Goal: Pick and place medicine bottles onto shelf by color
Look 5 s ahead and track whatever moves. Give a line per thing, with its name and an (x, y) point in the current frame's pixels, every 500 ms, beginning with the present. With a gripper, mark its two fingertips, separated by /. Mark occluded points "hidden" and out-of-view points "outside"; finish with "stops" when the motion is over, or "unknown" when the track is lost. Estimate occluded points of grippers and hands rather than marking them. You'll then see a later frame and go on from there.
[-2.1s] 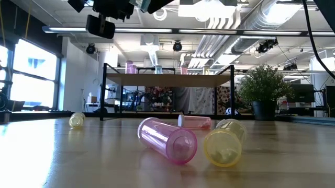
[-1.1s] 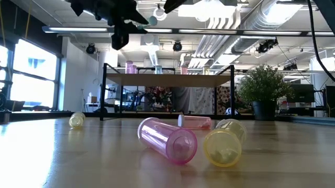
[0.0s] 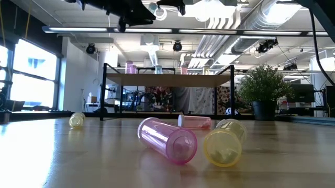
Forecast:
blue medicine bottle: (156, 9) (155, 10) (154, 11) (153, 11) (153, 11) (156, 11) (169, 12) (180, 12) (178, 17) (174, 26) (176, 28)
robot's left gripper: (153, 22)/(156, 19) (151, 23)/(153, 20) (150, 24)/(153, 21) (150, 24)/(152, 22) (150, 24)/(153, 22) (149, 25)/(155, 20) (145, 22)/(152, 16) (144, 22)/(151, 16) (141, 20)/(148, 15) (131, 14)/(139, 10) (129, 15)/(137, 13)
robot's right gripper: outside/(157, 2) outside/(154, 6) (145, 3)/(149, 12) (145, 6)/(148, 11) (146, 6)/(148, 11) (149, 9)/(151, 13) (170, 3)/(172, 7) (178, 7)/(179, 11) (178, 6)/(180, 10) (170, 20)/(171, 23) (174, 24)/(175, 28)

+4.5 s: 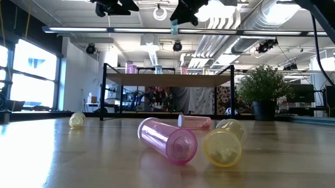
blue medicine bottle: (174, 27) (176, 28) (174, 33) (163, 47) (155, 59) (157, 66) (157, 68) stops
robot's left gripper: (131, 14)/(139, 10) (128, 15)/(137, 13) (128, 16)/(136, 14) (128, 16)/(136, 14) (128, 16)/(136, 14) (128, 16)/(136, 14) (128, 16)/(136, 14) (128, 16)/(136, 14) (128, 16)/(136, 14) (127, 20)/(135, 18) (123, 30)/(131, 25)
robot's right gripper: (170, 20)/(172, 24) (175, 26)/(175, 31) (173, 23)/(174, 26) (160, 38)/(162, 41) (153, 54)/(154, 55) (153, 60)/(154, 61) (153, 62)/(154, 63) (152, 63)/(155, 63) (153, 63)/(156, 63) (153, 59)/(156, 59) (153, 43)/(156, 44)

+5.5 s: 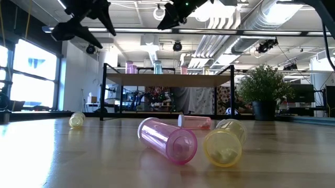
pink medicine bottle: hidden hidden hidden hidden hidden hidden hidden hidden (81, 16) (111, 19) (136, 14)
robot's left gripper: (103, 48)/(115, 37) (33, 48)/(60, 38) outside outside outside outside outside outside (64, 30)/(73, 22) (113, 30)/(119, 25) (140, 21)/(144, 17)
robot's right gripper: (158, 29)/(161, 29) (168, 26)/(171, 28) (173, 34)/(176, 36) (174, 36)/(178, 38) (174, 36)/(177, 38) (174, 36)/(177, 38) (174, 35)/(177, 38) (174, 25)/(177, 30) (176, 18)/(178, 22) (174, 8)/(174, 15) outside

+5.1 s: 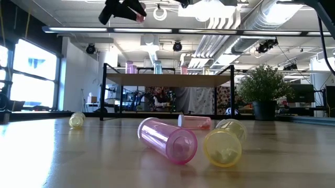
pink medicine bottle: (141, 13) (148, 7) (151, 5) (150, 6) (150, 7) (154, 7) (177, 2) hidden (196, 22) (198, 30) (193, 44)
robot's left gripper: (142, 20)/(146, 16) (151, 12)/(153, 8) (153, 10)/(155, 6) (153, 10)/(155, 7) (153, 10)/(155, 7) (151, 12)/(155, 7) (149, 15)/(154, 9) stops
robot's right gripper: outside outside outside outside/(146, 2) outside/(146, 1) outside/(148, 3) outside outside (191, 16)/(191, 20) (193, 24)/(195, 27) (184, 46)/(186, 48)

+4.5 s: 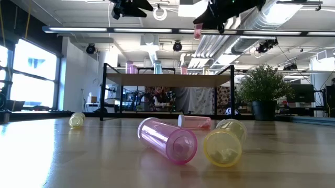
pink medicine bottle: (198, 30) (193, 44) (187, 57) (186, 61) (184, 62) (183, 65) (185, 69) stops
robot's left gripper: (147, 16)/(153, 10) (147, 16)/(153, 10) (147, 16)/(153, 10) (147, 16)/(153, 11) (147, 16)/(153, 10) (147, 16)/(153, 10) (147, 16)/(153, 10) (147, 16)/(153, 11) (147, 16)/(153, 11) (147, 16)/(153, 11) (142, 28)/(147, 24)
robot's right gripper: (193, 24)/(195, 27) (184, 46)/(186, 48) (179, 55)/(181, 56) (181, 57)/(182, 58) (176, 46)/(178, 47) (178, 60)/(179, 61) (179, 64)/(181, 66) (179, 65)/(182, 66) (178, 64)/(182, 66) (176, 57)/(180, 59) (176, 39)/(181, 43)

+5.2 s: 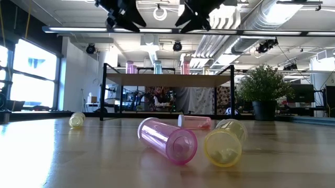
yellow medicine bottle: (77, 120) (77, 120) (77, 120) (77, 120) (77, 120) (77, 120) (70, 120) (68, 120) (78, 113) (105, 75) (134, 37)
robot's left gripper: (140, 31)/(146, 27) (128, 44)/(135, 39) (98, 52)/(111, 46) (76, 64)/(96, 60) (68, 88)/(93, 86) (63, 112)/(90, 111) (55, 126)/(82, 128) (58, 123)/(77, 127) (63, 123)/(72, 125) (92, 87)/(98, 87) (136, 39)/(139, 36)
robot's right gripper: (176, 27)/(180, 33) (179, 21)/(186, 30) (182, 27)/(187, 34) (184, 30)/(188, 36) (184, 30)/(187, 35) (184, 30)/(187, 35) (184, 31)/(187, 35) (185, 31)/(188, 36) (185, 31)/(188, 36) (184, 23)/(186, 32) outside/(178, 11)

